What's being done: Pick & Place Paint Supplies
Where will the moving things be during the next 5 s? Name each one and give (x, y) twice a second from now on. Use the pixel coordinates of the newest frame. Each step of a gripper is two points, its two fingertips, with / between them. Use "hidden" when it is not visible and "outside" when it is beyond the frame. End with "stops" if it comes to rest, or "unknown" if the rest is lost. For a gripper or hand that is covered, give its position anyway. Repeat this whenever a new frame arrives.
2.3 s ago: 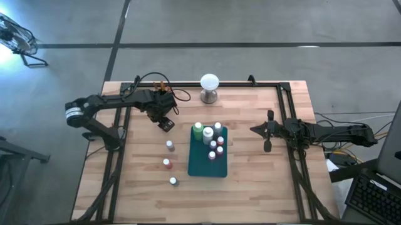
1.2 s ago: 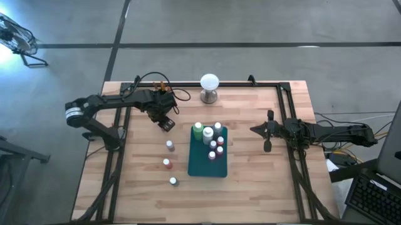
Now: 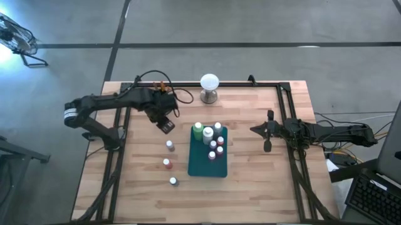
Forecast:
robot's left gripper: (159, 121)/(163, 124) (166, 127)/(170, 130) (184, 137)/(187, 141) (194, 136)/(197, 141) (196, 137)/(199, 141) (196, 140)/(199, 144) (196, 140)/(200, 144) (196, 139)/(200, 145) (195, 138)/(200, 144) (195, 136)/(200, 142) (185, 128)/(190, 135)

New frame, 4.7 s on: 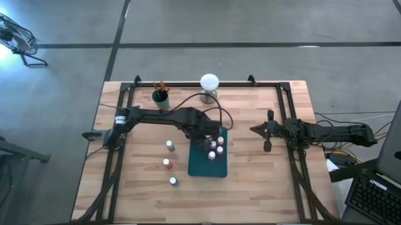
robot's left gripper: (192, 132)/(197, 138) (181, 127)/(187, 134) (168, 129)/(174, 136) (167, 129)/(172, 135) (166, 128)/(171, 133) (162, 132)/(166, 139) (164, 138)/(166, 145) (167, 135)/(170, 142) (165, 138)/(170, 142) (164, 139)/(171, 145) (166, 140)/(172, 146)

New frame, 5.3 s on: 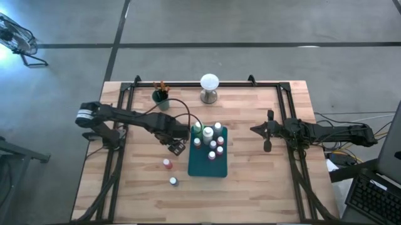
robot's left gripper: (166, 140)/(173, 146) (167, 140)/(174, 146) (167, 140)/(173, 147) (167, 141)/(172, 146) (169, 141)/(172, 145) (169, 141)/(172, 145) (169, 140)/(172, 143) (169, 140)/(174, 142) (179, 139)/(183, 141) (192, 147)/(196, 150) (196, 150)/(200, 154)

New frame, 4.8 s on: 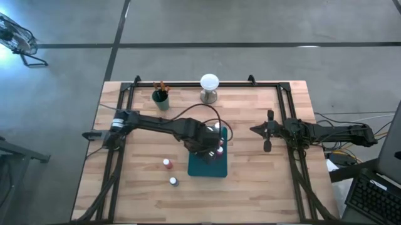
robot's left gripper: (196, 149)/(200, 153) (198, 149)/(202, 152) (201, 146)/(205, 149) (202, 145)/(206, 149) (201, 145)/(207, 149) (201, 144)/(208, 149) (201, 142)/(209, 147) (200, 142)/(208, 147) (200, 142)/(208, 147) (195, 141)/(202, 147) (187, 140)/(194, 147)

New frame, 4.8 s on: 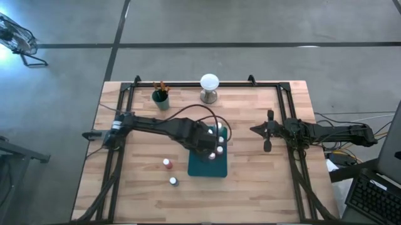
robot's left gripper: (190, 139)/(197, 145) (171, 146)/(179, 151) (162, 145)/(170, 150) (167, 146)/(174, 151) (162, 147)/(166, 155) (164, 149)/(170, 155) (158, 158)/(168, 162) (161, 157)/(172, 162) (162, 160)/(172, 164) stops

